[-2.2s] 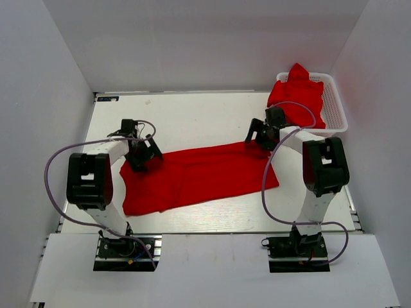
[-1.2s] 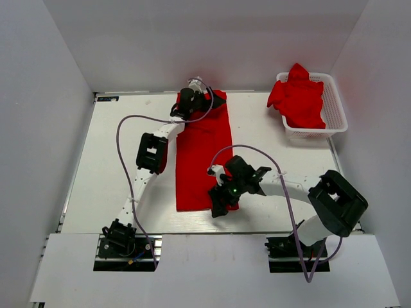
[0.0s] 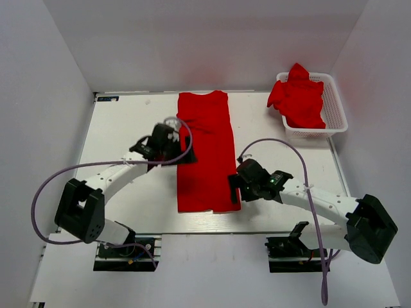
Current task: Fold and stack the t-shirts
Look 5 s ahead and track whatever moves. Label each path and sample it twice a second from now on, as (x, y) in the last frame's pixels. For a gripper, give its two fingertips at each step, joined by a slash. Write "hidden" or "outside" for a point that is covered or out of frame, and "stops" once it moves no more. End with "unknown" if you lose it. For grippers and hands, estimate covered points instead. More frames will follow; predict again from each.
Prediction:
red t-shirt: (205, 153) (205, 153) (205, 153) (205, 152) (205, 141) (205, 133) (205, 130) stops
robot's left gripper: (178, 162)/(196, 160) (167, 205)/(183, 202) (179, 208)/(185, 207) (185, 201)/(185, 201) (190, 167)/(190, 167) (185, 146)/(185, 146) (183, 134)/(183, 134) (182, 131)/(182, 131) (176, 127)/(189, 124) (163, 123)/(182, 119) (150, 149)/(169, 143)
robot's right gripper: (231, 199)/(250, 194) (233, 204)/(244, 202) (233, 204)/(237, 203) (236, 201)/(236, 201) (232, 166)/(232, 166) (236, 146)/(236, 146) (235, 134)/(235, 134) (232, 127)/(232, 127) (227, 126)/(237, 124) (226, 125)/(243, 121) (203, 150)/(217, 143)

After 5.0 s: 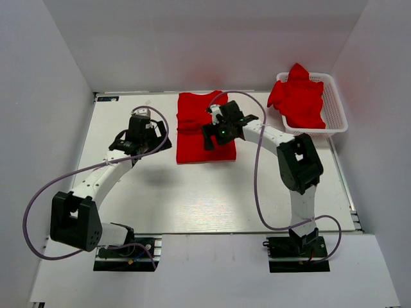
red t-shirt: (205, 128) (205, 128) (205, 128) (205, 128) (206, 129) (206, 136) (206, 146) (203, 141) (202, 135) stops
robot's left gripper: (151, 149)/(170, 143) (149, 157)/(168, 151) (149, 160)/(168, 154) (163, 161)/(181, 158) (174, 157)/(185, 156) (182, 158)/(182, 158) (182, 165)/(182, 165) (181, 147)/(181, 147) (172, 129)/(172, 129) (172, 126)/(172, 126) (161, 130)/(177, 123)
robot's right gripper: (205, 148)/(219, 141) (197, 140)/(211, 134) (195, 113)/(211, 107) (225, 135)/(243, 134) (231, 154)/(242, 154) (234, 159)/(234, 159) (242, 171)/(242, 171) (237, 137)/(237, 137) (230, 112)/(230, 112) (228, 112)/(228, 112) (218, 107)/(225, 107)

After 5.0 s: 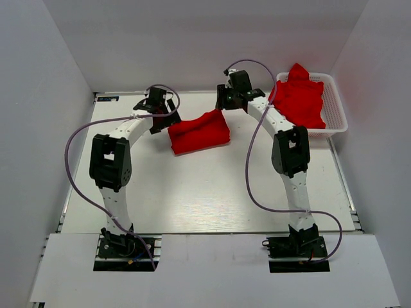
robot's left gripper: (160, 130)/(177, 123) (155, 126)/(173, 118) (166, 136)/(180, 132) (167, 135)/(184, 130) (176, 118)/(192, 114) (175, 120)/(191, 117) (174, 117)/(190, 115) (183, 116)/(198, 118) (187, 150)/(199, 152) (181, 137)/(196, 140) (163, 123)/(181, 121)
robot's right gripper: (216, 107)/(226, 106) (216, 116)/(232, 112) (227, 132)/(244, 129) (218, 121)/(234, 117) (201, 127)/(212, 125) (208, 137)/(218, 138) (210, 134)/(221, 136) (209, 115)/(220, 115) (205, 121)/(216, 123) (208, 116)/(221, 117) (230, 112)/(247, 112)

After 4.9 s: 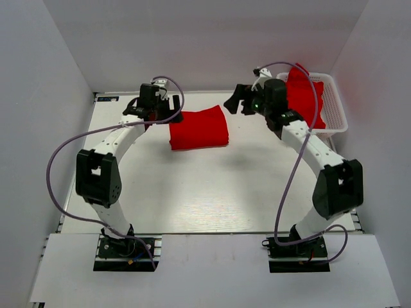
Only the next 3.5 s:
red t-shirt: (198, 130) (198, 130) (194, 128) (155, 117) (141, 113) (132, 111) (126, 111) (124, 111)
robot's left gripper: (164, 119)/(182, 118) (168, 134)/(179, 133) (168, 128)/(168, 128) (133, 107)/(133, 107) (115, 103)/(115, 103) (99, 100)/(107, 100) (102, 99)/(121, 98) (168, 136)/(187, 136)
robot's right gripper: (225, 104)/(242, 103) (242, 140)/(261, 142) (247, 139)/(266, 142) (246, 137)/(265, 139) (245, 135)/(263, 138) (243, 130)/(261, 132) (242, 131)/(260, 133) (248, 148)/(267, 150)

